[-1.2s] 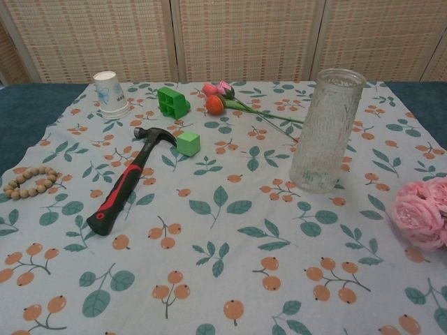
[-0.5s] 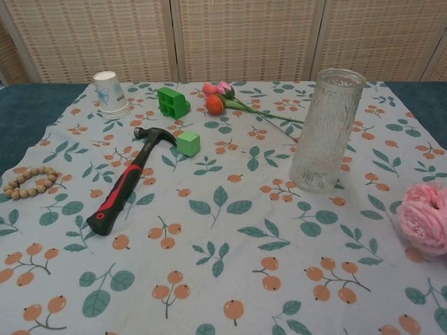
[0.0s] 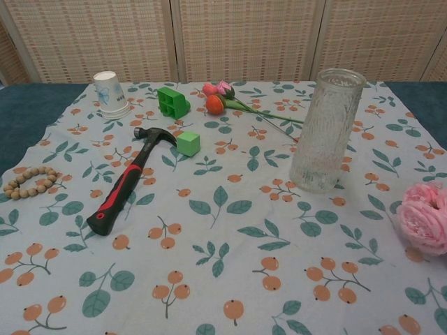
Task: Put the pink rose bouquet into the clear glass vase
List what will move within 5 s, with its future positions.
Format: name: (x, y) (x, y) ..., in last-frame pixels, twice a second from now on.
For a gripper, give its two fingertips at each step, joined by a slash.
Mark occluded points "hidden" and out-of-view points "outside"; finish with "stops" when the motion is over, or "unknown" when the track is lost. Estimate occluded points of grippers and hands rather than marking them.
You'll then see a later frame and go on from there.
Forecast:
pink rose bouquet: (427, 218) (429, 216) (433, 174) (444, 46) (437, 31) (409, 24) (397, 21) (379, 22) (368, 22) (381, 27) (360, 39)
black robot gripper: outside (425, 186)/(439, 223) outside outside outside outside outside outside outside (397, 6)/(404, 13) (414, 5)/(408, 18)

